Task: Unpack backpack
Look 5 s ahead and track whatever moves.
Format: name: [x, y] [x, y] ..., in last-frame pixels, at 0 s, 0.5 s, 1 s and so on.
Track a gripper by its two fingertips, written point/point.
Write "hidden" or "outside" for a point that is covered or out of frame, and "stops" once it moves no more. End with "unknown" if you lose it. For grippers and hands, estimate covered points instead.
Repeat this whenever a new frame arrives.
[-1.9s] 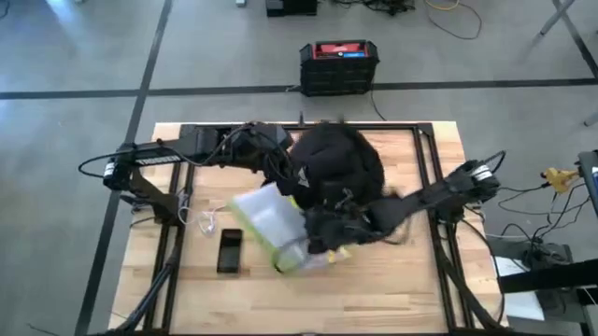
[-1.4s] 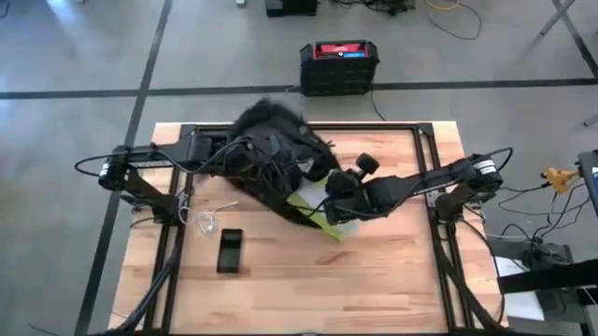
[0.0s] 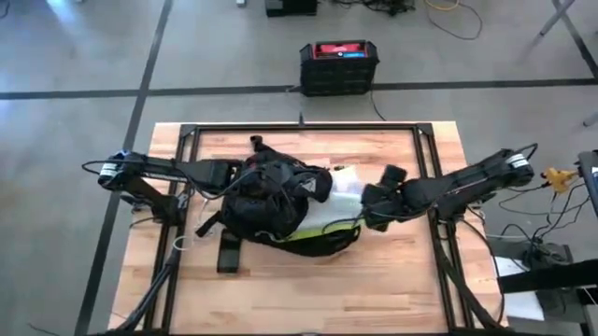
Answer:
black backpack: [289, 204] [287, 199] [287, 196] [293, 203] [299, 211] [299, 211] [296, 201] [299, 189] [299, 184] stops
translucent pouch with green edge: [320, 204] [314, 200] [308, 199] [304, 211] [304, 223] [306, 222] [300, 208] [303, 195] [302, 187] stops
black smartphone: [230, 251] [230, 251] [230, 251] [230, 251] [230, 253] [231, 254] [231, 254] [231, 254] [231, 254] [257, 257] [300, 266]
left gripper: [297, 202]/[299, 198] [303, 203]/[305, 199] [307, 204]/[309, 201] [304, 208]/[306, 205] [303, 209]/[306, 206] [302, 210]/[305, 206] [290, 198]/[293, 195] [288, 181]/[292, 179] [285, 168]/[289, 166] stops
right gripper: [350, 206]/[350, 201] [325, 215]/[325, 208] [309, 222]/[309, 214] [326, 224]/[326, 215] [325, 227]/[325, 220] [324, 237]/[323, 230] [316, 238]/[314, 229] [284, 268]/[281, 254] [245, 272]/[244, 261] [255, 264]/[258, 259] [302, 272]/[307, 268]

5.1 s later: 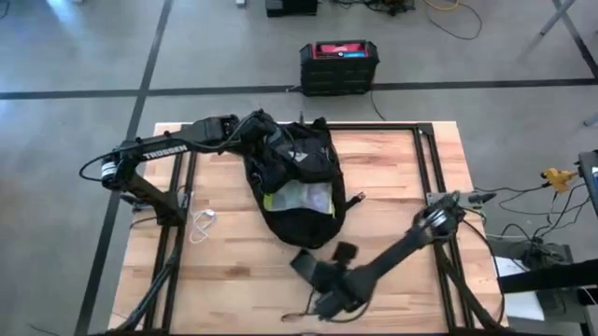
black smartphone: [309, 269] [314, 273] [311, 272] [323, 260] [321, 259] stops
left gripper: [281, 169]/[285, 167] [282, 171]/[286, 169] [282, 172]/[286, 170] [281, 173]/[285, 171] [278, 176]/[282, 175] [278, 176]/[282, 175] [278, 177]/[282, 175] [277, 179]/[281, 177] stops
right gripper: [312, 275]/[317, 271] [320, 283]/[325, 278] [319, 282]/[323, 277] [324, 265]/[327, 259] [322, 264]/[325, 256] [320, 262]/[322, 253] stops

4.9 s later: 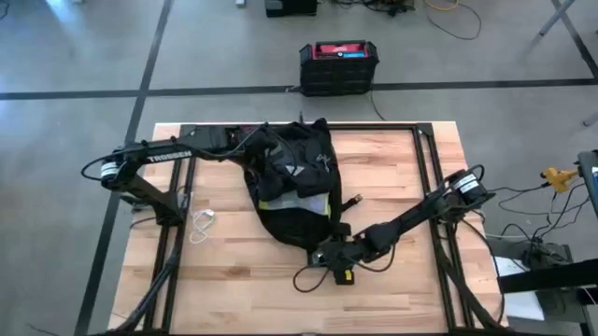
black smartphone: [319, 255] [319, 255] [319, 255] [315, 242] [307, 218] [299, 194] [297, 192] [297, 194] stops
left gripper: [276, 182]/[279, 180] [276, 182]/[279, 180] [276, 182]/[279, 180] [276, 181]/[279, 179] [276, 180]/[279, 178] [276, 179]/[279, 177] [275, 178]/[279, 176] [273, 178]/[278, 176] [263, 176]/[272, 172] [239, 194]/[252, 188] [217, 218]/[230, 209]
right gripper: [319, 259]/[320, 250] [319, 259]/[320, 250] [319, 260]/[320, 251] [314, 245]/[316, 237] [306, 220]/[309, 213] [297, 195]/[301, 190] [295, 198]/[303, 192] [295, 207]/[306, 200] [293, 194]/[302, 189] [292, 179]/[297, 175] [292, 175]/[295, 172]

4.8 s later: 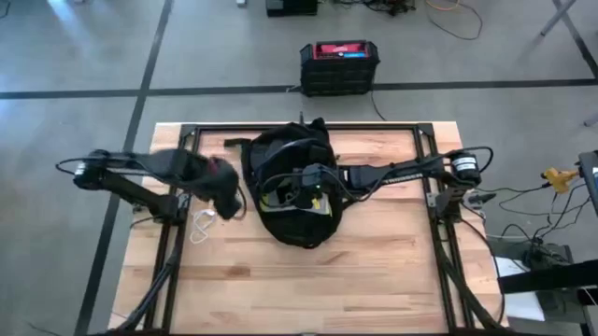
white charger with cable: [202, 224] [202, 224] [202, 224] hidden [240, 216] [270, 214] [282, 206] [293, 201] [299, 203] [302, 212] [302, 215]
left gripper: [222, 214]/[235, 206] [209, 225]/[221, 212] [202, 230]/[211, 217] [206, 225]/[210, 220] [239, 220]/[240, 217] [267, 214]/[266, 210] [279, 204]/[279, 199] [288, 197]/[288, 190] [281, 203]/[283, 188] [266, 208]/[267, 194] [277, 190]/[277, 181]
right gripper: [292, 175]/[295, 172] [292, 175]/[295, 172] [292, 175]/[295, 172] [292, 175]/[295, 172] [292, 175]/[296, 172] [293, 174]/[297, 171] [296, 173]/[300, 171] [300, 174]/[303, 171] [309, 186]/[312, 181] [324, 216]/[326, 206] [334, 216]/[335, 207]

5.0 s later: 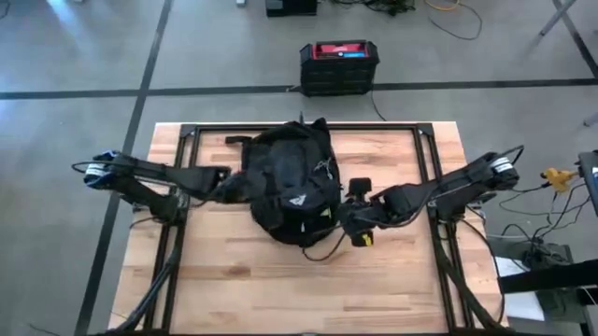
black backpack: [294, 184] [298, 184] [302, 185] [306, 186] [316, 190] [330, 190] [346, 190] [350, 192] [336, 196] [322, 197] [319, 195]
left gripper: [277, 190]/[277, 181] [274, 197]/[273, 189] [271, 203]/[270, 197] [268, 209]/[267, 204] [283, 218]/[282, 214] [295, 207]/[294, 203] [307, 191]/[306, 188] [311, 191]/[310, 188] [299, 212]/[297, 209] [282, 230]/[279, 228] [277, 228]/[274, 226]
right gripper: [334, 216]/[335, 207] [330, 215]/[330, 207] [325, 215]/[326, 207] [321, 215]/[322, 207] [310, 214]/[313, 208] [314, 215]/[318, 210] [322, 216]/[326, 212] [320, 222]/[323, 219] [307, 228]/[310, 225] [303, 225]/[306, 222] [301, 228]/[304, 224]

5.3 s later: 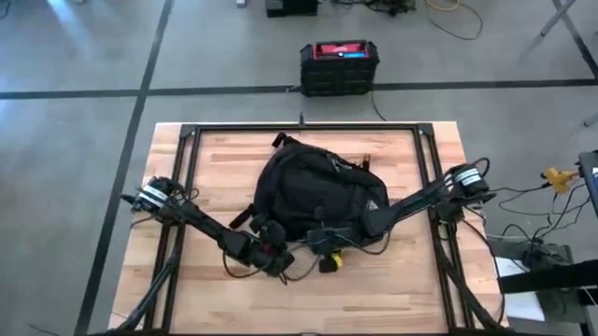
black backpack: [319, 195] [319, 195] [319, 195] [317, 194] [315, 193] [307, 196] [298, 203] [295, 207] [286, 209] [267, 199] [267, 199]
left gripper: [277, 228]/[274, 226] [277, 228]/[274, 226] [277, 228]/[274, 226] [274, 226]/[271, 224] [270, 224]/[267, 222] [263, 229]/[256, 223] [275, 242]/[275, 232] [292, 249]/[289, 244] [290, 254]/[286, 251] [259, 248]/[257, 244] [276, 242]/[274, 237]
right gripper: [305, 234]/[308, 228] [307, 235]/[312, 231] [306, 234]/[309, 231] [313, 238]/[316, 235] [322, 243]/[325, 240] [358, 245]/[360, 242] [345, 257]/[348, 253] [351, 254]/[354, 251] [357, 248]/[360, 244] [338, 254]/[343, 249] [307, 225]/[308, 219]

